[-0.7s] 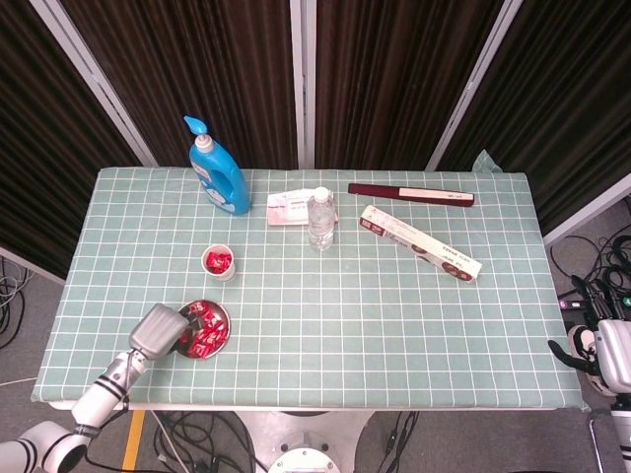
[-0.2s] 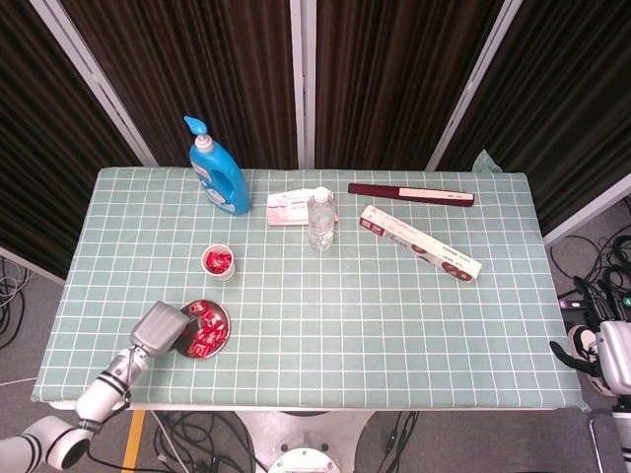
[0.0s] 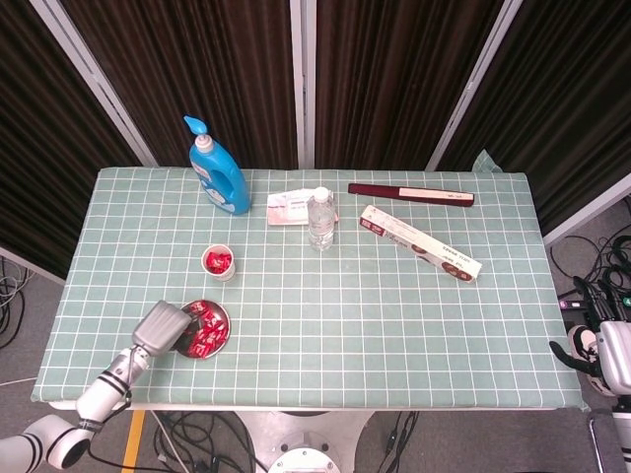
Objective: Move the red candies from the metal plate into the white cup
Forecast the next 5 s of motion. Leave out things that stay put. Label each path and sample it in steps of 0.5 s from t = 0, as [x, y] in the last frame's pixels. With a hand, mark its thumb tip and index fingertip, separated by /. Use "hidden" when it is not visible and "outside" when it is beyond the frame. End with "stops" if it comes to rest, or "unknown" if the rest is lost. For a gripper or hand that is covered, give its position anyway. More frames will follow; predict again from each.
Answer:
red wrapped candy: [198, 308] [198, 308] [198, 308] [198, 308] [198, 308] hidden hidden hidden hidden [187, 322] [204, 299]
left robot hand: [182, 339]/[194, 324] [208, 300]/[218, 286] [220, 276]/[232, 257] [207, 289]/[220, 264] [195, 317]/[208, 293] [198, 328]/[211, 305] [197, 326]/[208, 306] [194, 326]/[203, 306] [191, 329]/[198, 310] [188, 328]/[195, 313] [201, 304]/[210, 292]

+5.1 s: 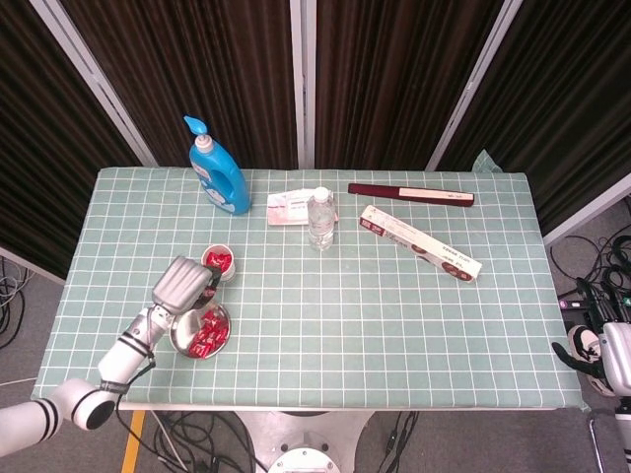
red wrapped candy: [208, 293] [221, 260] [215, 261] stops
red wrapped candy: [210, 318] [210, 318] [210, 318] [210, 318] [210, 318] hidden hidden hidden [208, 280] [220, 258] [223, 256]
left robot hand: [205, 299]/[214, 286] [218, 268]/[228, 252] [199, 273]/[211, 245] [196, 327]/[210, 304] [204, 331]/[219, 306] [208, 330]/[222, 310] [207, 331]/[220, 312] [204, 320]/[214, 304] [207, 287]/[214, 272] [215, 265]/[223, 248] [199, 267]/[211, 242]

